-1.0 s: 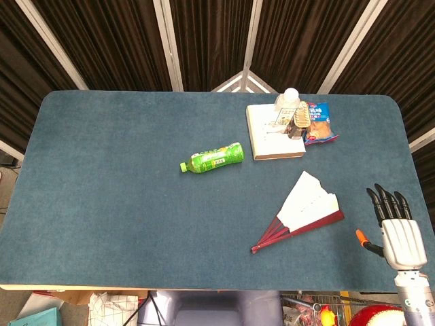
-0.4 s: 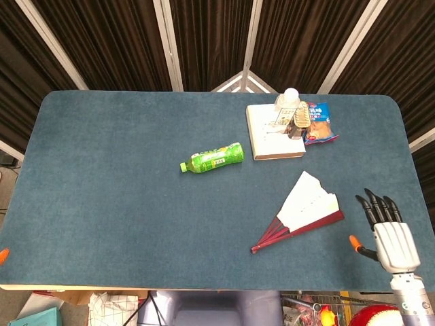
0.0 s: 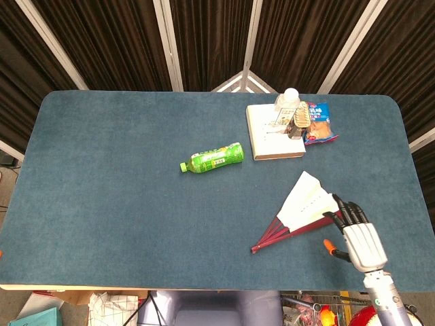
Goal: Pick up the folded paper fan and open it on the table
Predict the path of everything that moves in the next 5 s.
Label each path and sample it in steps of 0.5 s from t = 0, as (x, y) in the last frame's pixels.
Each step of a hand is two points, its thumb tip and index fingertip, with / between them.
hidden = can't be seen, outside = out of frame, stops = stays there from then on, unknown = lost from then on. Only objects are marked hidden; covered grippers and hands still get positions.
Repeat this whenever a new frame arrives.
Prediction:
folding paper fan with red ribs: (304, 210) (304, 210) (304, 210) (304, 210) (304, 210) (304, 210) (305, 206) (302, 201) (287, 190) (242, 173) (201, 178)
left robot hand: (1, 252)/(0, 215) (2, 252)/(0, 215) (3, 253)/(0, 215) (3, 252)/(0, 215) (3, 252)/(0, 215) (3, 251)/(0, 214) (3, 251)/(0, 214) (4, 251)/(0, 213) (10, 248)/(0, 208) (44, 234)/(35, 192) (82, 220)/(75, 178)
right robot hand: (325, 240)/(323, 214) (309, 242)/(305, 221) (307, 240)/(303, 221) (305, 238)/(303, 221) (302, 236)/(301, 223) (299, 234)/(300, 223) (300, 223)/(300, 216) (297, 214)/(297, 207) (287, 196)/(288, 190) (242, 175)/(240, 168) (201, 178)/(199, 170)

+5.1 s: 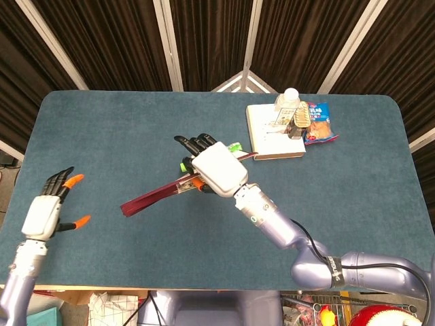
folding paper fan with red ribs: (193, 180) (192, 179) (193, 180) (190, 185) (191, 180) (191, 169) (186, 165) (187, 166) (179, 176) (170, 183) (169, 183)
left robot hand: (90, 217)/(83, 176) (149, 209)/(143, 168) (180, 204)/(177, 170) (189, 201)/(184, 178) (173, 196)/(171, 184) (140, 192)/(143, 182) (119, 190)/(119, 180) (108, 191)/(108, 182) (102, 191)/(102, 181) (87, 189)/(91, 167) (73, 185)/(79, 146)
right robot hand: (194, 179)/(191, 172) (192, 177)/(190, 170) (195, 180)/(193, 173) (192, 184)/(191, 177) (202, 180)/(200, 173) (221, 173)/(219, 166) (234, 173)/(232, 166) (242, 178)/(237, 161) (264, 184)/(252, 147) (295, 180)/(285, 139) (308, 177)/(301, 136)

